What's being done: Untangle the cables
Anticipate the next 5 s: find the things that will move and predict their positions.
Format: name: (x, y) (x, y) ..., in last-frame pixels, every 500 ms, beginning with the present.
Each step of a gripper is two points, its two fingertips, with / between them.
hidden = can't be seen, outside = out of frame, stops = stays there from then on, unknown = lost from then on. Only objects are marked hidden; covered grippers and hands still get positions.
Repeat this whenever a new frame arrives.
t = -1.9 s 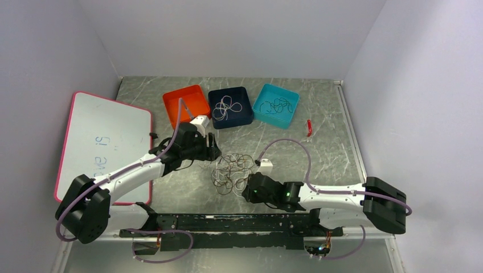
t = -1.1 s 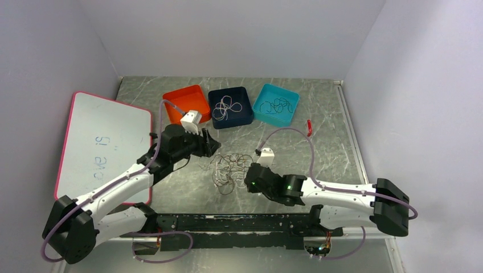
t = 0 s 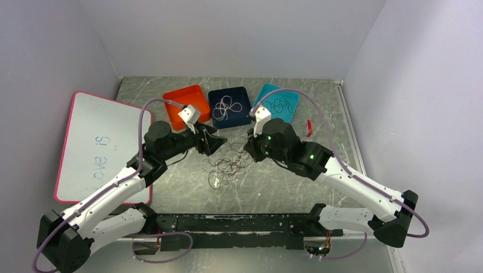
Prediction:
white cable: (230, 160) (229, 158) (230, 156) (231, 154) (230, 153) (229, 150) (233, 137) (242, 125) (258, 114) (285, 93) (269, 103)
robot's left gripper: (217, 129)/(226, 138) (229, 128)/(236, 139) (233, 126)/(240, 137) (229, 133)/(235, 146) (240, 136)/(245, 149) (241, 146)/(243, 153) (239, 158)/(241, 161) (237, 166)/(240, 170) (237, 168)/(240, 171) (234, 173)/(236, 176) (228, 168)/(233, 174)
robot's right gripper: (245, 147)/(245, 147) (238, 142)/(238, 142) (241, 142)/(241, 142) (243, 136)/(243, 136) (235, 133)/(235, 133) (235, 128)/(235, 128) (240, 117)/(240, 117) (252, 94)/(253, 93) (273, 73)/(273, 73) (304, 52)/(304, 52) (284, 49)/(284, 49)

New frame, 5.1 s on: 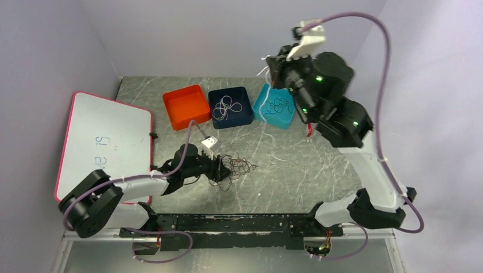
white cable: (266, 105) (241, 90) (258, 85) (240, 67) (236, 81) (232, 95) (227, 108) stops
robot's left gripper: (225, 165)/(232, 172) (210, 159)/(221, 163) (203, 161)/(215, 164) (200, 159)/(212, 162) (199, 160)/(212, 162) (199, 160)/(212, 163) (198, 157)/(212, 160) (196, 158)/(212, 160) (190, 160)/(207, 161) (188, 159)/(205, 159) (193, 157)/(210, 158)
robot's right gripper: (270, 57)/(270, 57) (260, 48)/(261, 48) (255, 36)/(255, 36) (257, 19)/(257, 19) (241, 56)/(241, 56) (236, 81)/(236, 81) (235, 97)/(235, 97) (239, 107)/(239, 107) (238, 105)/(242, 104) (241, 93)/(247, 91) (246, 110)/(253, 108)

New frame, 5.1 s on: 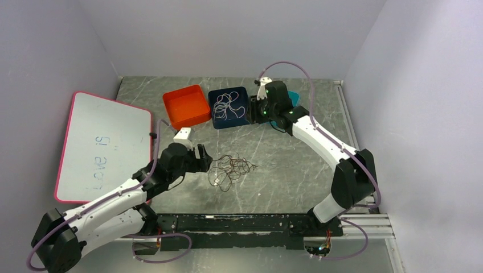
thin brown cable: (235, 167) (235, 167) (235, 167) (235, 166) (234, 165) (234, 161) (232, 155) (230, 153) (229, 149) (228, 144) (234, 131)
robot's left gripper: (195, 156)/(211, 158) (202, 156)/(217, 158) (204, 154)/(219, 156) (206, 152)/(221, 155) (207, 147)/(221, 151) (209, 144)/(223, 149) (215, 133)/(229, 141) (223, 129)/(237, 139) (232, 134)/(235, 136) (230, 143)/(233, 145) (229, 150)/(231, 151)
robot's right gripper: (245, 117)/(253, 115) (243, 156)/(249, 153) (245, 162)/(251, 159) (247, 164)/(250, 163) (249, 161)/(249, 161) (242, 140)/(242, 140) (233, 135)/(233, 135) (228, 134)/(228, 134) (228, 125)/(228, 125) (232, 103)/(232, 103) (253, 76)/(253, 76)

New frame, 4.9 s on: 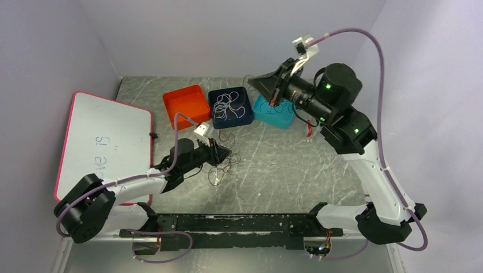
thin brown cable: (232, 131) (247, 130) (247, 130) (245, 129) (246, 128) (263, 124) (280, 120) (296, 116) (304, 115) (284, 123) (259, 141)
robot's left gripper: (229, 149)/(231, 150) (227, 154)/(230, 155) (222, 144)/(231, 150) (234, 138)/(242, 145) (240, 150)/(240, 151) (234, 161)/(234, 161) (228, 170)/(229, 170) (224, 174)/(224, 174) (221, 171)/(227, 173) (214, 166)/(223, 169) (217, 164)/(217, 165)
robot's right gripper: (250, 79)/(250, 79) (267, 65)/(267, 65) (269, 65)/(269, 65) (263, 68)/(264, 68) (267, 67)/(267, 67) (294, 55)/(294, 55) (342, 37)/(342, 37) (397, 30)/(397, 30) (422, 30)/(422, 30) (366, 42)/(366, 42) (306, 106)/(306, 106)

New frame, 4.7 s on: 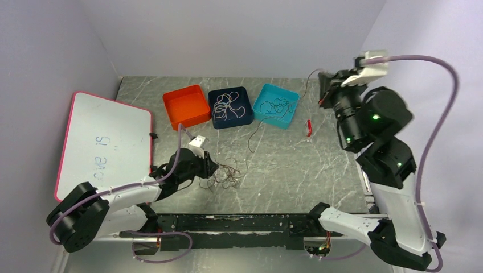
thin brown cable: (262, 131) (257, 150) (254, 162) (257, 161) (255, 163) (252, 164) (249, 164) (248, 162) (249, 161) (257, 154) (267, 138)
robot's left gripper: (215, 164)/(218, 165) (217, 161)/(220, 162) (218, 161)/(225, 163) (219, 160)/(225, 163) (219, 160)/(225, 163) (220, 158)/(226, 161) (225, 154)/(233, 158) (239, 146)/(248, 154) (245, 152)/(254, 161) (250, 162)/(254, 166) (242, 175)/(244, 178)
robot's right gripper: (322, 72)/(322, 72) (298, 128)/(299, 128) (307, 150)/(307, 150) (306, 138)/(316, 143) (262, 145)/(275, 148) (255, 150)/(264, 152) (259, 150)/(259, 150) (260, 145)/(261, 145) (261, 142)/(261, 142) (263, 132)/(263, 132) (282, 105)/(282, 105)

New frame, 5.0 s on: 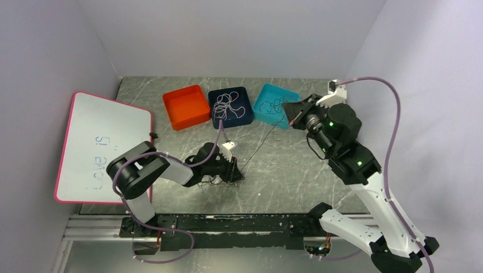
thin brown cable: (268, 136) (291, 123) (314, 117) (348, 113) (313, 122) (293, 119) (274, 120) (264, 123) (259, 123) (253, 122) (251, 118)
robot's left gripper: (242, 176)/(244, 178) (241, 176)/(242, 178) (239, 177)/(241, 178) (238, 176)/(240, 179) (234, 153)/(243, 161) (232, 131)/(243, 142) (243, 112)/(255, 132) (250, 103)/(261, 125) (257, 101)/(267, 123) (261, 106)/(267, 118) (262, 113)/(262, 115)
robot's right gripper: (284, 103)/(284, 103) (316, 84)/(316, 84) (346, 75)/(346, 75) (372, 70)/(372, 70) (338, 76)/(338, 76) (307, 77)/(308, 77) (283, 80)/(283, 80) (270, 86)/(270, 86) (265, 87)/(265, 87) stops

